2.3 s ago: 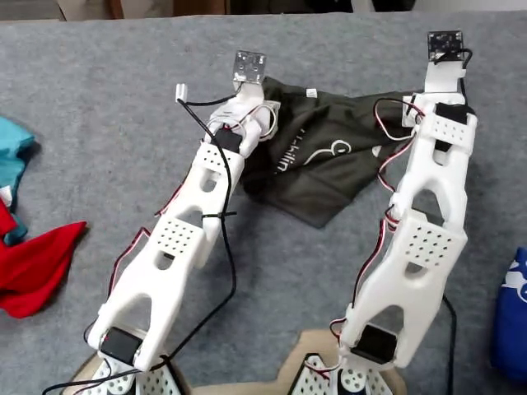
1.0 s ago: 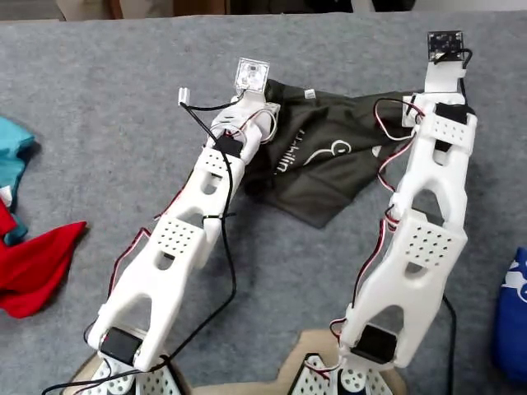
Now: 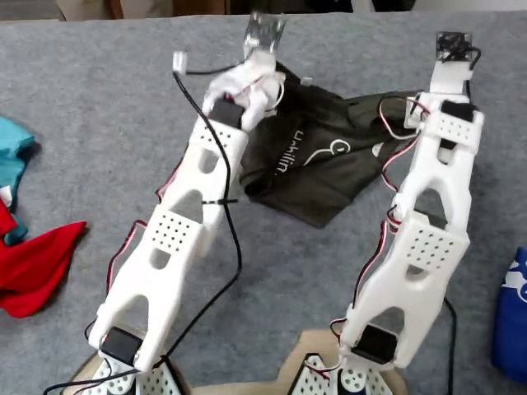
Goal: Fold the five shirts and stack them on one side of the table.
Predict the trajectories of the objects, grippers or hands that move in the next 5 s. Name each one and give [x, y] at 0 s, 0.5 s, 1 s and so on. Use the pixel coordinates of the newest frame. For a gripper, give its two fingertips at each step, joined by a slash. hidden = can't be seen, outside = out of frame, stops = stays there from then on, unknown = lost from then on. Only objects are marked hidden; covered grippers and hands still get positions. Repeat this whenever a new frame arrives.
dark olive T-shirt: [325, 146] [321, 142] [301, 115] [280, 215] [259, 252] [263, 214] [271, 192] [259, 175] [249, 163] [253, 171] [255, 163]
left gripper: [267, 77]/[262, 76] [231, 82]/[224, 81] [115, 39]/[105, 39] [71, 150]/[61, 152] [27, 194]/[18, 197] [5, 152]/[1, 159] [8, 124]/[7, 132] [29, 100]/[23, 104] [59, 84]/[50, 86] [115, 96]/[108, 96] [123, 86]/[117, 86]
right gripper: [421, 106]/[427, 107] [399, 64]/[406, 65] [473, 36]/[483, 38] [484, 134]/[497, 136] [476, 157]/[489, 160] outside outside outside [433, 14]/[442, 14] [365, 27]/[372, 27] [357, 15]/[364, 15]

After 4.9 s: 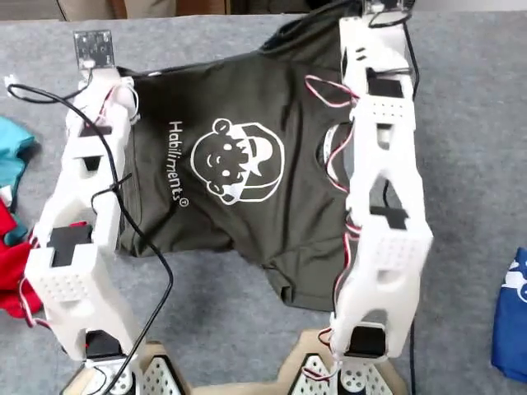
dark olive T-shirt: [255, 163] [255, 165] [255, 181] [254, 188] stops
left gripper: [123, 84]/[116, 84] [126, 96]/[119, 96] [130, 122]/[124, 122] [132, 132]/[125, 132] [133, 139]/[126, 139] [135, 145]/[127, 146] stops
right gripper: [357, 13]/[365, 13] [357, 23]/[363, 23] [352, 70]/[358, 69] [351, 105]/[358, 103] [349, 129]/[360, 124] [336, 141]/[350, 132] [323, 146]/[336, 133] [323, 147]/[334, 134] [324, 148]/[334, 138] [330, 146]/[337, 140] [332, 144]/[338, 139]

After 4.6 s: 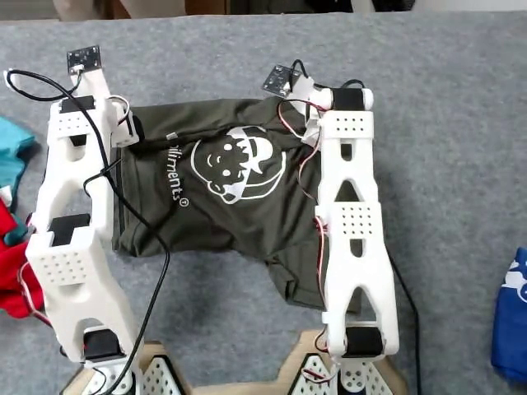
left gripper: [135, 147]/[128, 148] [135, 147]/[128, 148] [135, 147]/[128, 148] [135, 147]/[128, 148] [132, 144]/[118, 148] [131, 145]/[114, 150] [143, 159]/[126, 164] [148, 160]/[135, 166] [143, 155]/[135, 160] [138, 149]/[131, 152] [127, 133]/[121, 135]
right gripper: [332, 145]/[338, 140] [332, 144]/[338, 139] [332, 143]/[338, 138] [333, 142]/[338, 137] [340, 125]/[345, 121] [343, 118]/[348, 114] [339, 120]/[345, 116] [334, 122]/[339, 118] [330, 123]/[336, 118] [332, 122]/[337, 118] [337, 116]/[343, 112]

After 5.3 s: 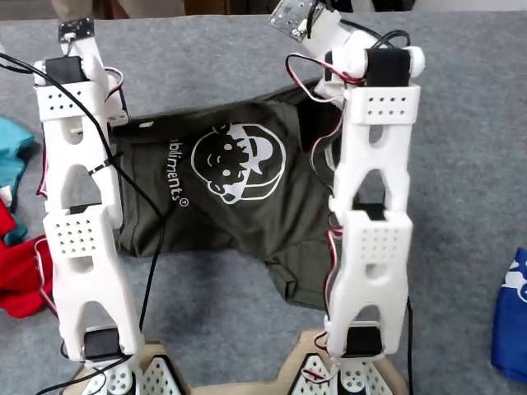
dark olive T-shirt: [253, 189] [254, 201] [254, 208] [254, 211] [255, 212] stops
left gripper: [118, 131]/[111, 132] [121, 167]/[114, 168] [121, 190]/[115, 190] [123, 202]/[116, 202] [127, 208]/[119, 207] [128, 202]/[113, 201] [156, 203]/[137, 200] [158, 212]/[142, 208] [144, 224]/[134, 221] [140, 230]/[133, 227] [136, 229]/[127, 226]
right gripper: [343, 109]/[349, 105] [353, 146]/[360, 142] [356, 182]/[363, 177] [356, 211]/[363, 206] [363, 221]/[370, 216] [367, 228]/[374, 224] [365, 235]/[372, 231] [365, 239]/[372, 235] [365, 245]/[371, 242] [365, 259]/[376, 255] [364, 273]/[383, 268]

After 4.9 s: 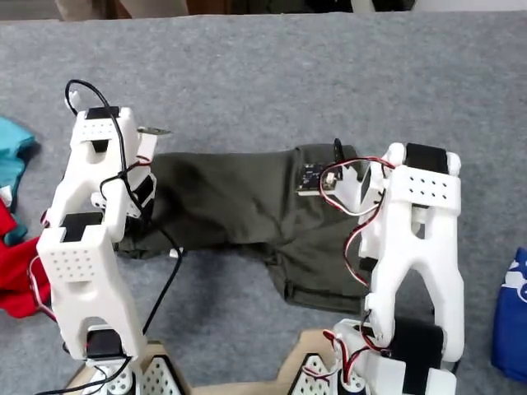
left gripper: [137, 230]/[129, 228] [133, 222]/[119, 218] [146, 211]/[130, 208] [158, 200]/[140, 199] [156, 194]/[139, 193] [151, 190]/[135, 188] [145, 185]/[131, 184] [148, 190]/[133, 188] [154, 198]/[138, 194] [134, 218]/[117, 214] [108, 241]/[91, 238]
right gripper: [366, 272]/[384, 267] [357, 276]/[378, 270] [341, 232]/[360, 223] [326, 189]/[342, 176] [328, 173]/[343, 161] [336, 165]/[350, 154] [343, 156]/[356, 147] [353, 147]/[367, 138] [365, 138]/[379, 129] [363, 188]/[375, 177] [350, 253]/[360, 241]

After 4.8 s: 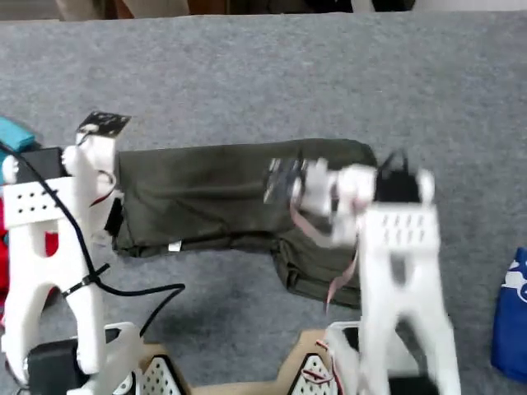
left gripper: [113, 235]/[95, 232] [100, 250]/[83, 248] [98, 231]/[81, 231] [109, 187]/[92, 187] [115, 178]/[97, 180] [120, 166]/[101, 169] [129, 162]/[112, 164] [132, 165]/[119, 165] [133, 166]/[123, 166] [135, 167]/[127, 167] [137, 166]/[131, 166]
right gripper: [357, 243]/[367, 230] [341, 268]/[350, 257] [334, 285]/[343, 276] [339, 286]/[347, 276] [342, 279]/[349, 269] [349, 263]/[355, 251] [348, 189]/[358, 177] [332, 143]/[352, 134] [335, 140]/[353, 134] [344, 146]/[355, 141] [351, 150]/[357, 146]

